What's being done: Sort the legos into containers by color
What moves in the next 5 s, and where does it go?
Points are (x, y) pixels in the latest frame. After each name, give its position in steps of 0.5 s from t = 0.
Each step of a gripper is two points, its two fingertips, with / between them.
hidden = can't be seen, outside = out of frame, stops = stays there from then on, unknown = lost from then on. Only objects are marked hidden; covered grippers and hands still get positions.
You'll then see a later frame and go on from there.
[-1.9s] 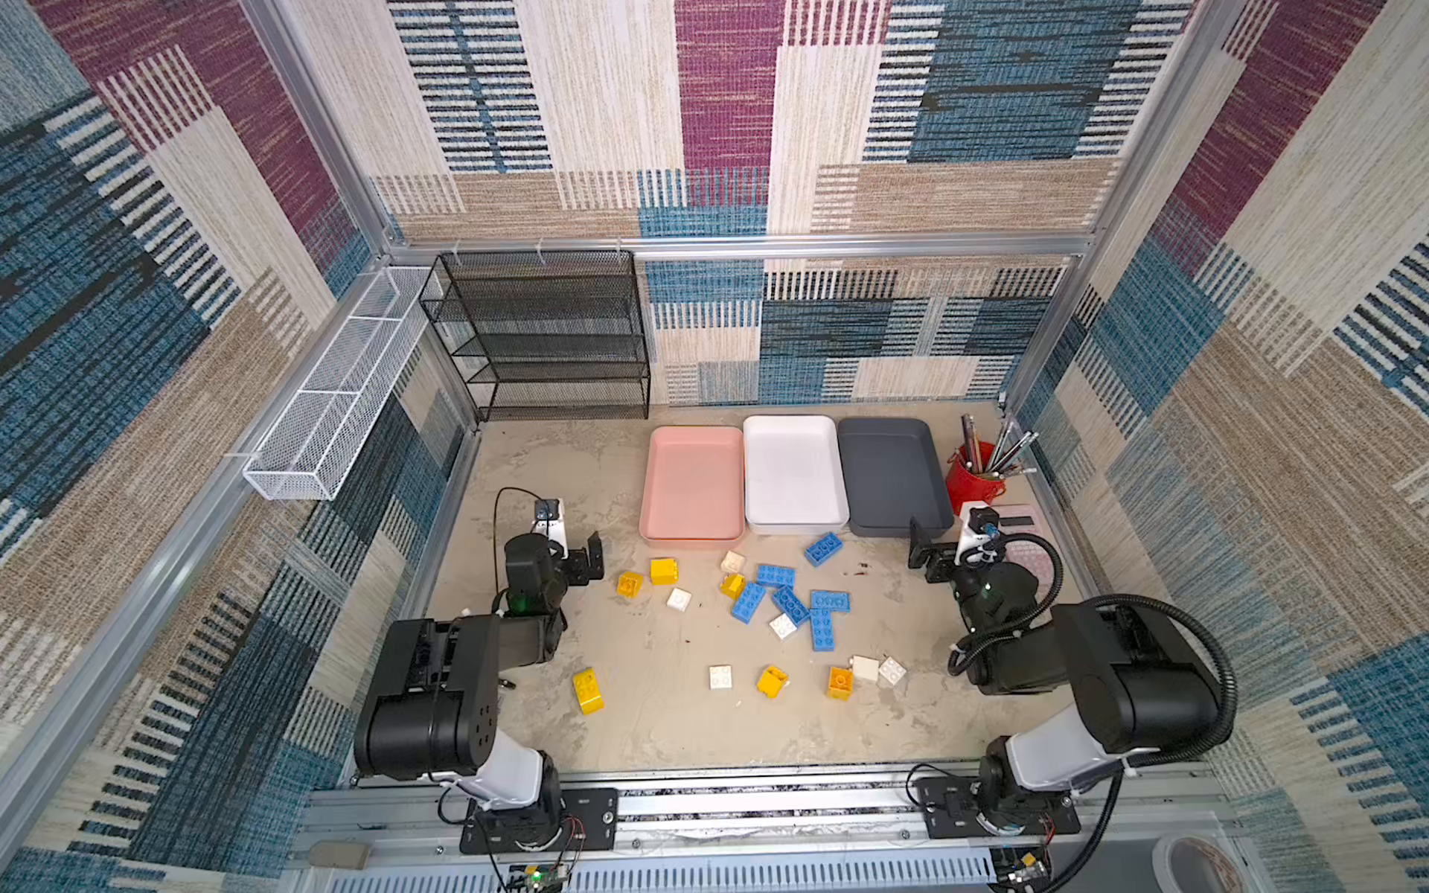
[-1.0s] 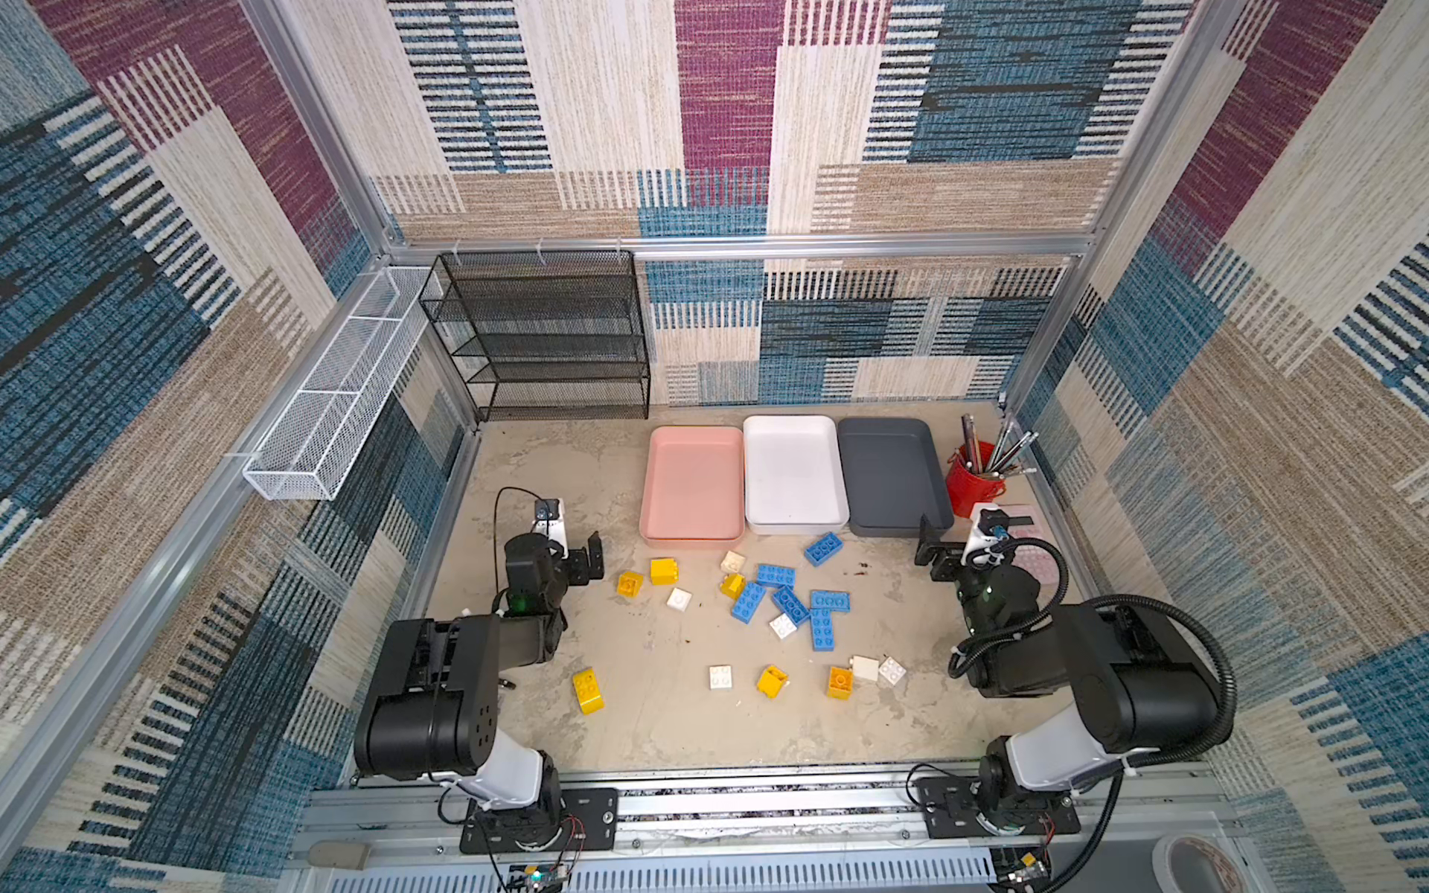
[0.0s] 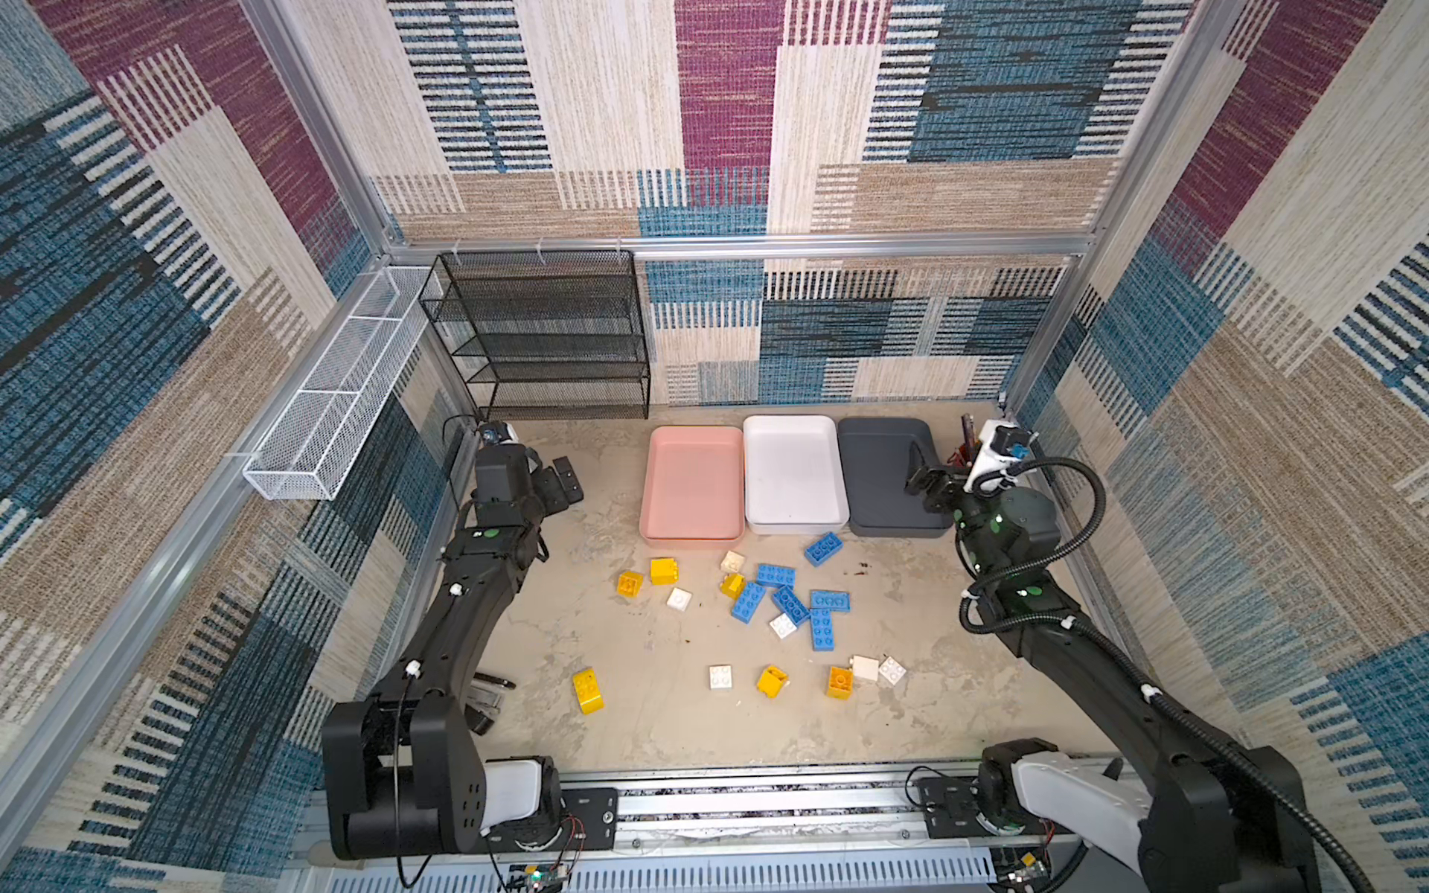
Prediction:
left gripper: (563, 458)/(580, 498) (584, 499)/(595, 542) (606, 540)/(610, 585) (620, 567)/(620, 615) (623, 573)/(623, 623) (627, 579)/(627, 630) (629, 580)/(627, 632) (639, 566)/(636, 618) (650, 558)/(648, 609) (662, 553)/(659, 602) (674, 548)/(670, 595)
right gripper: (913, 442)/(909, 491) (857, 484)/(855, 529) (802, 526)/(801, 567) (764, 551)/(766, 589) (755, 549)/(762, 587) (745, 547)/(758, 585) (749, 549)/(760, 590) (763, 535)/(767, 574) (794, 512)/(795, 548) (830, 487)/(828, 521) (866, 463)/(862, 494)

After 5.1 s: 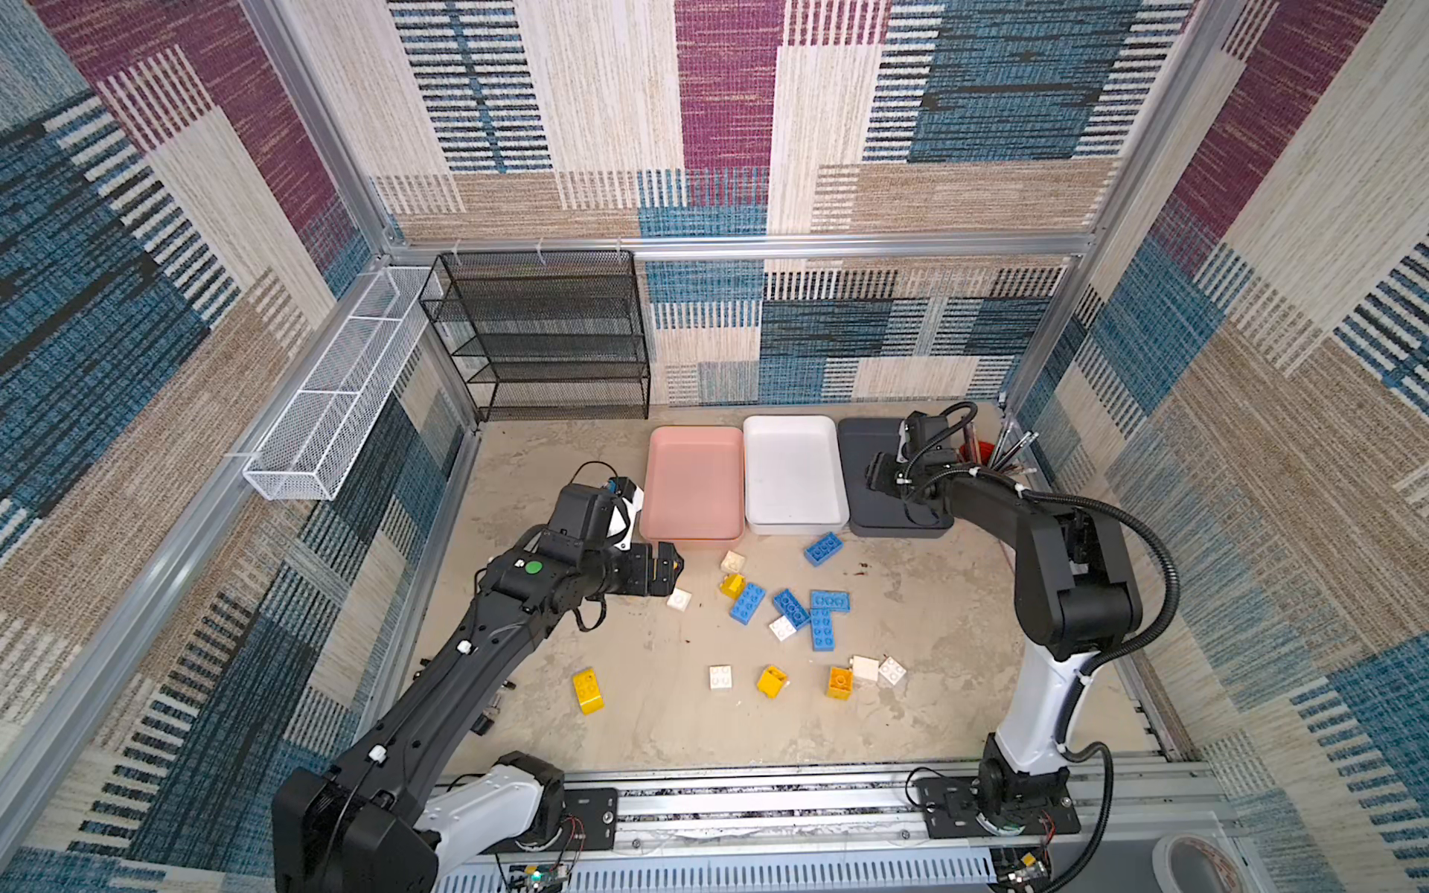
left gripper: (676, 547)/(672, 594) (695, 571)/(686, 617) (715, 590)/(701, 636) (739, 594)/(725, 637) (764, 598)/(748, 638) (766, 594)/(750, 633) (768, 590)/(752, 628) (779, 568)/(763, 604) (821, 525)/(807, 559) (850, 502)/(840, 536) (874, 486)/(869, 519)
right gripper: (873, 458)/(869, 489) (861, 458)/(859, 494) (851, 465)/(853, 507) (854, 503)/(864, 550) (857, 540)/(875, 594) (857, 540)/(875, 594) (857, 540)/(875, 594) (859, 542)/(877, 596) (872, 541)/(892, 600) (875, 546)/(896, 607) (874, 554)/(897, 616)

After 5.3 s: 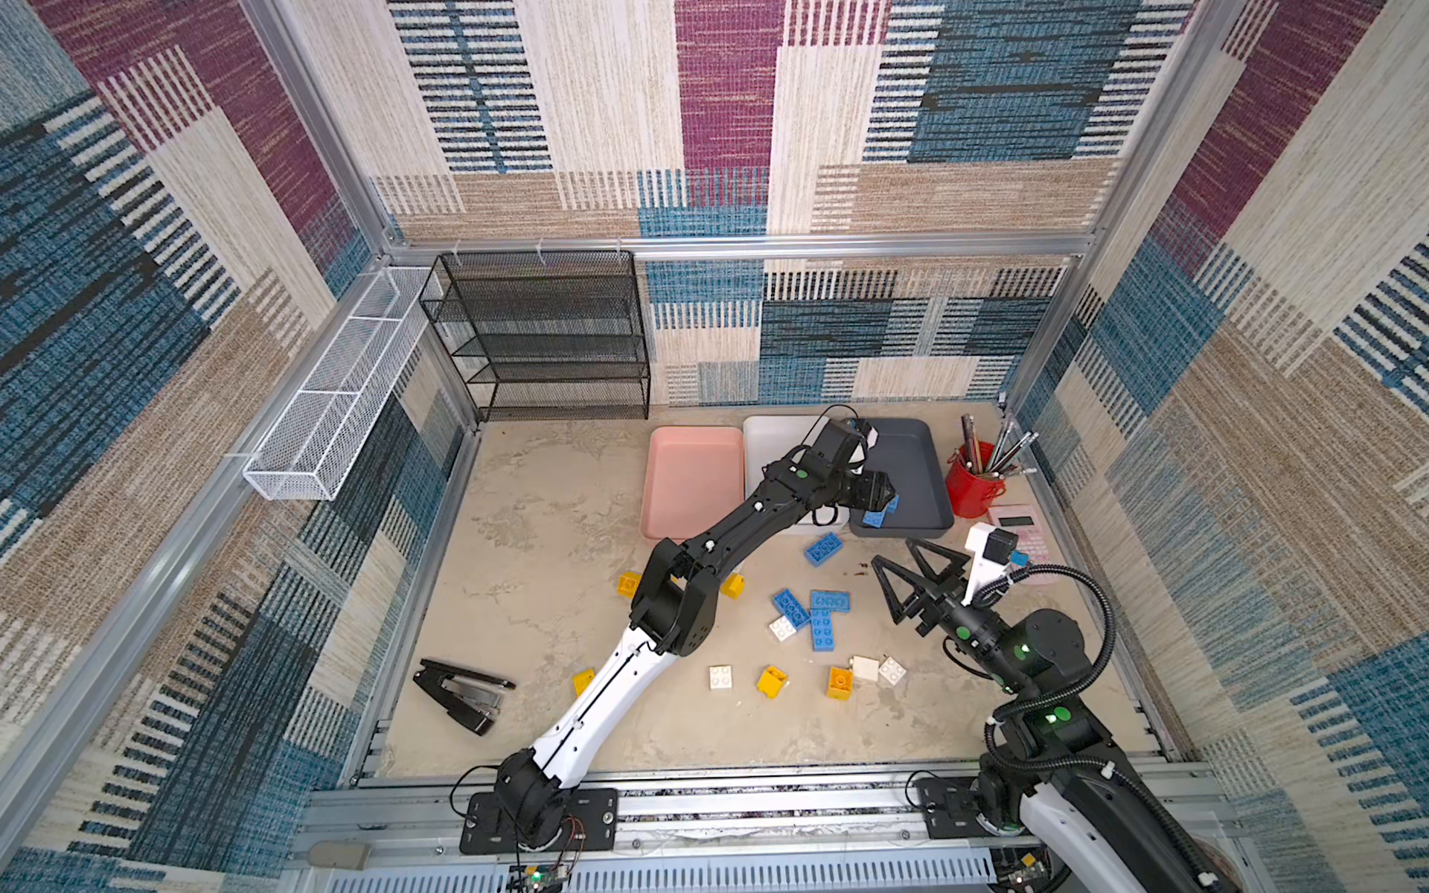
blue lego brick: (790, 605) (790, 605) (790, 605) (790, 605) hidden hidden hidden hidden hidden hidden (880, 484)
left gripper: (889, 476)/(886, 509) (854, 461)/(850, 499) (778, 496)/(770, 543) (674, 563)/(661, 623) (667, 577)/(652, 638) (659, 592)/(643, 653) (652, 607)/(634, 668) (652, 607)/(634, 668) (657, 604)/(641, 662) (677, 583)/(661, 638) (694, 578)/(680, 630)
right gripper: (873, 558)/(898, 621) (863, 545)/(886, 605) (837, 552)/(854, 604) (799, 572)/(806, 614) (791, 579)/(800, 620) (783, 586)/(794, 626) (775, 594)/(788, 632) (775, 585)/(786, 624) (784, 554)/(793, 594) (832, 493)/(840, 530) (873, 453)/(870, 487)

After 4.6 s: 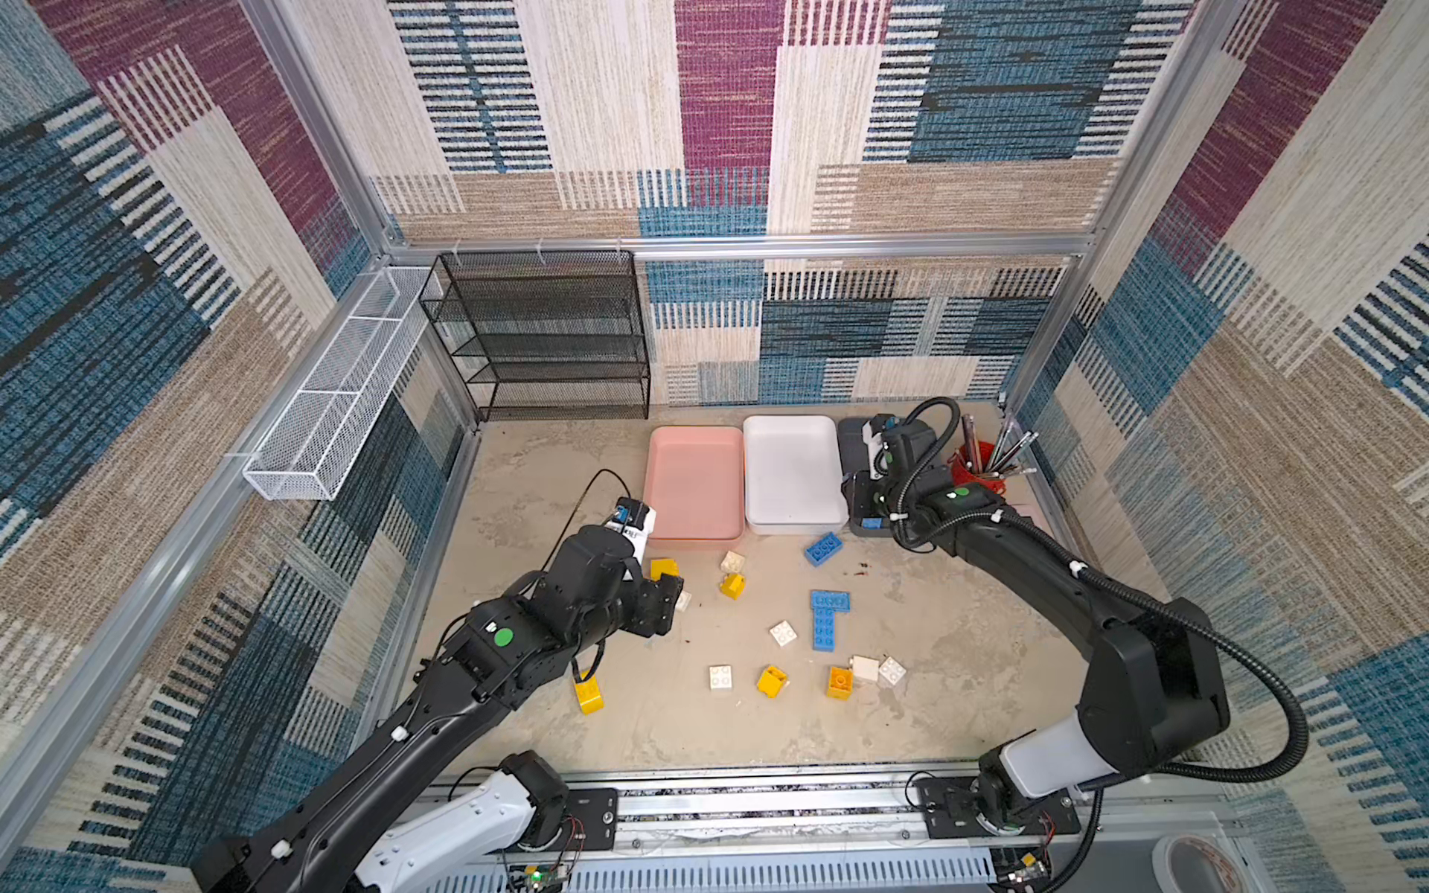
blue lego brick: hidden (880, 484) (867, 477) (851, 455) stops
left gripper: (681, 578)/(665, 632) (697, 578)/(683, 630) (705, 574)/(691, 623) (729, 586)/(713, 634) (774, 605)/(759, 648) (840, 624)/(826, 661) (861, 629)/(850, 663) (859, 628)/(847, 661) (857, 617)/(846, 651) (861, 568)/(849, 604) (872, 511)/(859, 547)
right gripper: (844, 480)/(851, 516) (880, 446)/(875, 480) (873, 434)/(869, 469) (878, 454)/(879, 492) (877, 512)/(889, 553) (894, 515)/(900, 558) stops

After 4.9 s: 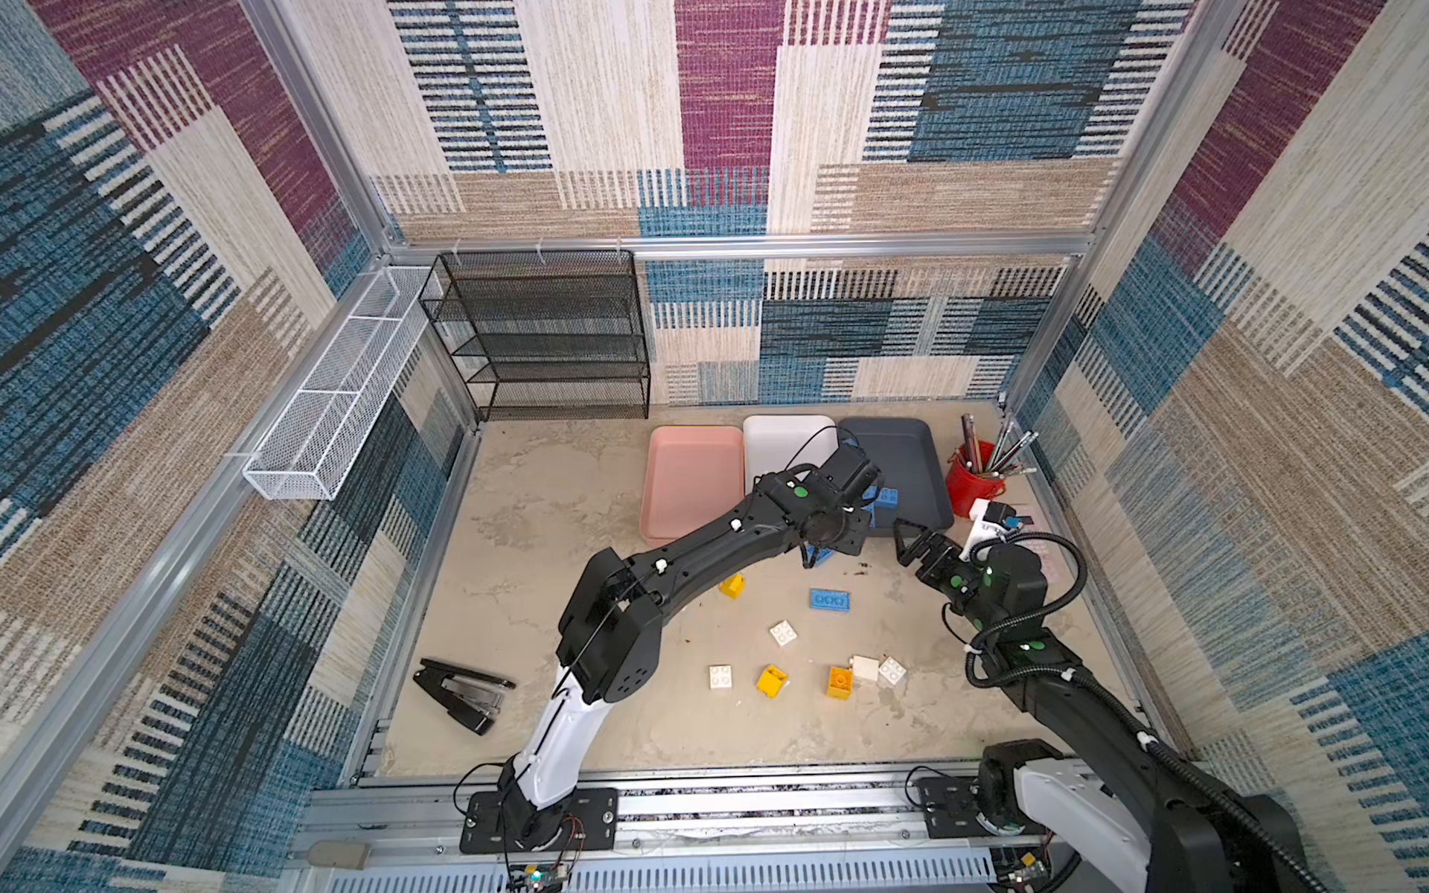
left gripper: (871, 518)/(857, 554) (875, 482)/(866, 518) (881, 465)/(876, 499) (878, 441)/(879, 474) (835, 423)/(831, 463) (749, 469)/(747, 519) (668, 542)/(663, 601) (647, 583)/(645, 638) (636, 580)/(636, 636) (631, 577)/(633, 633) (625, 574)/(630, 630)
right gripper: (895, 518)/(902, 563) (893, 522)/(902, 567) (897, 522)/(906, 571) (899, 519)/(908, 570) (875, 514)/(884, 560) (830, 536)/(840, 579) (808, 569)/(815, 607) (804, 583)/(804, 623) stops

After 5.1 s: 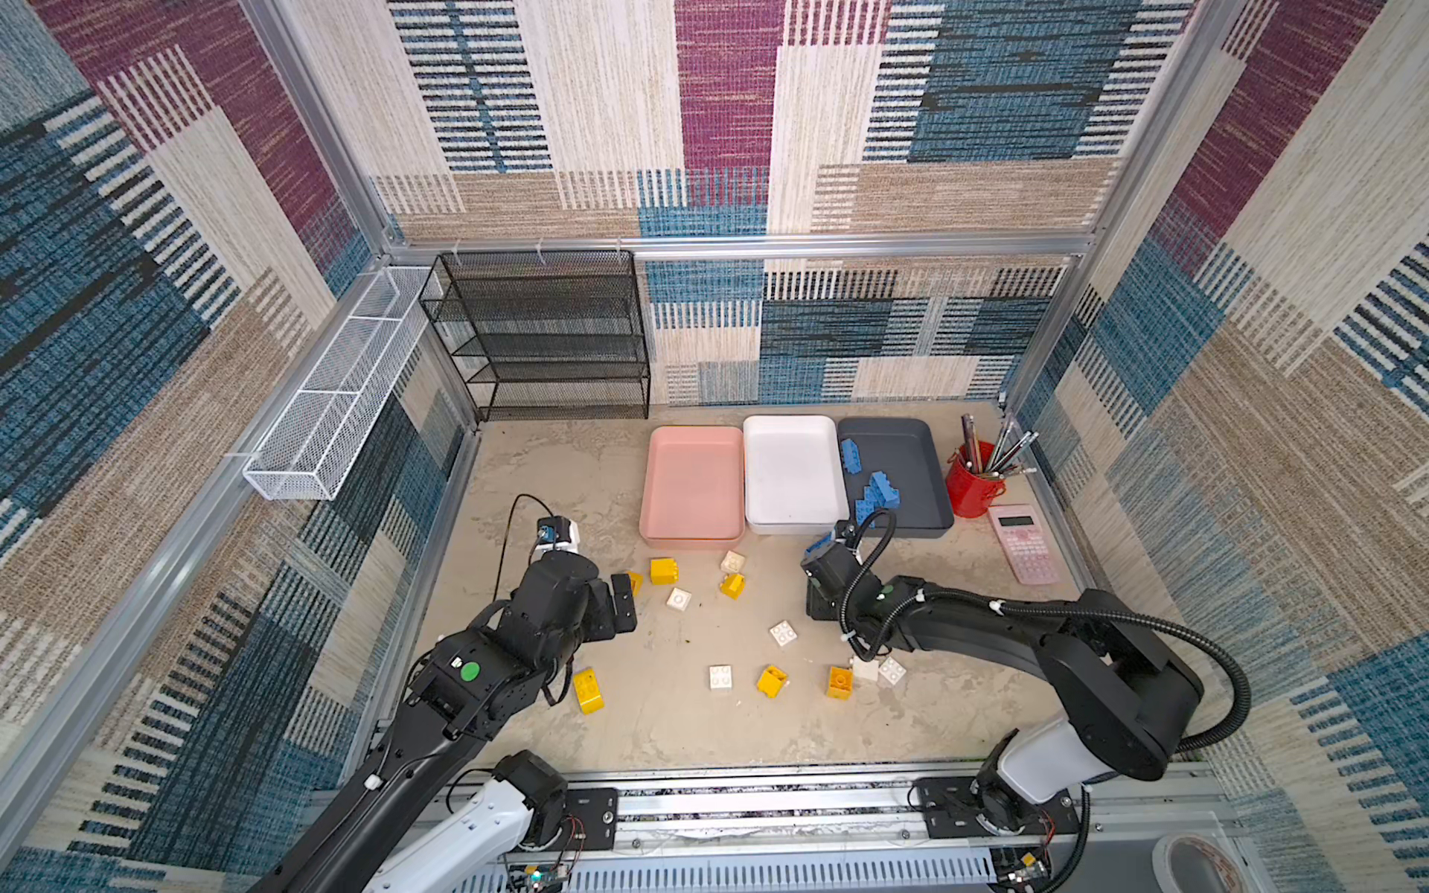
blue lego brick: (822, 547) (822, 547) (822, 547) (822, 547) (822, 547) (822, 547) (822, 547) hidden hidden hidden (869, 471)
left gripper: (627, 574)/(632, 630) (647, 567)/(650, 623) (694, 534)/(688, 587) (715, 543)/(704, 592) (746, 542)/(733, 587) (788, 542)/(772, 583) (833, 549)/(813, 583) (844, 547)/(824, 578) (842, 542)/(822, 574) (850, 517)/(831, 548) (868, 485)/(851, 517)
right gripper: (808, 578)/(808, 616) (822, 531)/(822, 569) (862, 462)/(860, 498) (876, 443)/(872, 476) (878, 438)/(874, 472) (883, 450)/(885, 492) (895, 467)/(909, 520) (895, 471)/(909, 527) (893, 471)/(907, 527) (885, 465)/(902, 519) (879, 462)/(898, 517)

